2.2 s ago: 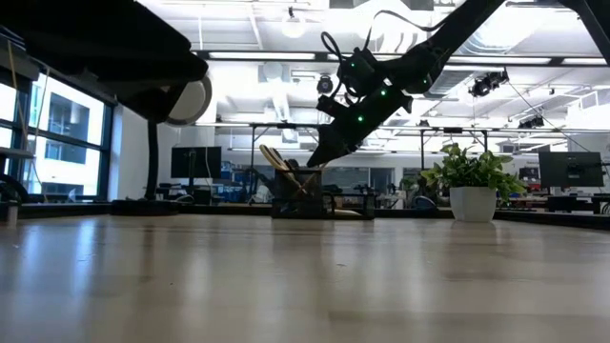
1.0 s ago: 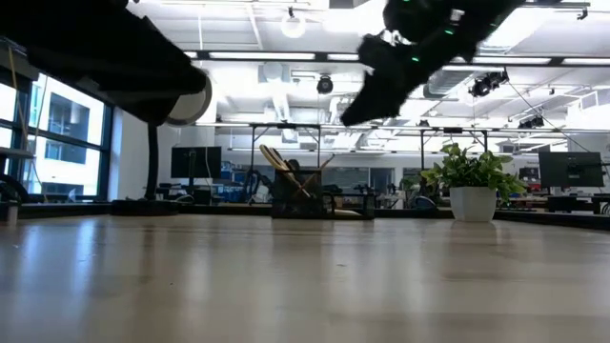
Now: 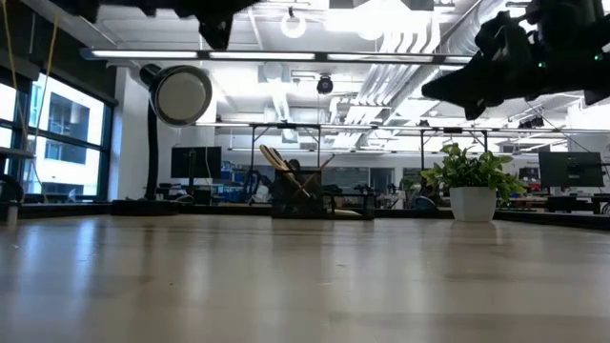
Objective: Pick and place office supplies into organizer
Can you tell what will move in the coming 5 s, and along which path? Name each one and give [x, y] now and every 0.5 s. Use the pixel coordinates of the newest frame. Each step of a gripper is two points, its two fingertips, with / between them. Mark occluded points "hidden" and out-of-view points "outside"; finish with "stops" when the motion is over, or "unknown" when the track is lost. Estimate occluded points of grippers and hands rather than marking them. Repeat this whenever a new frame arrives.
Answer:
robot's left gripper: outside [234, 0]/outside [200, 8]/outside [177, 12]/[176, 10] [157, 8]/[156, 7] [143, 16]/[143, 14] [146, 26]/[145, 25] [153, 60]/[152, 59] stops
robot's right gripper: [421, 92]/[420, 94] [427, 97]/[427, 97] [441, 92]/[441, 92] [447, 95]/[447, 95] [455, 88]/[455, 88] [459, 91]/[459, 91] [458, 92]/[458, 92] [460, 93]/[460, 93] [478, 77]/[478, 77] [482, 60]/[482, 60] [481, 82]/[481, 82]

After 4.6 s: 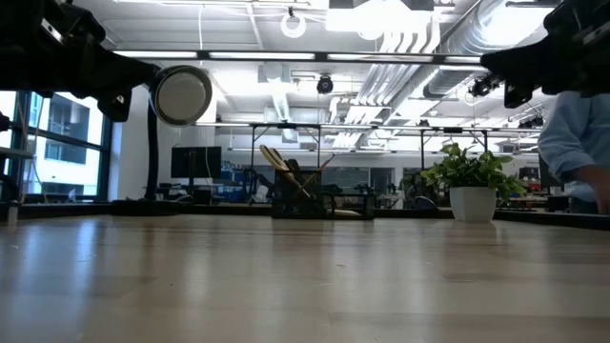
robot's right gripper: [482, 58]/[482, 58] [480, 88]/[480, 88] [480, 97]/[480, 97] stops

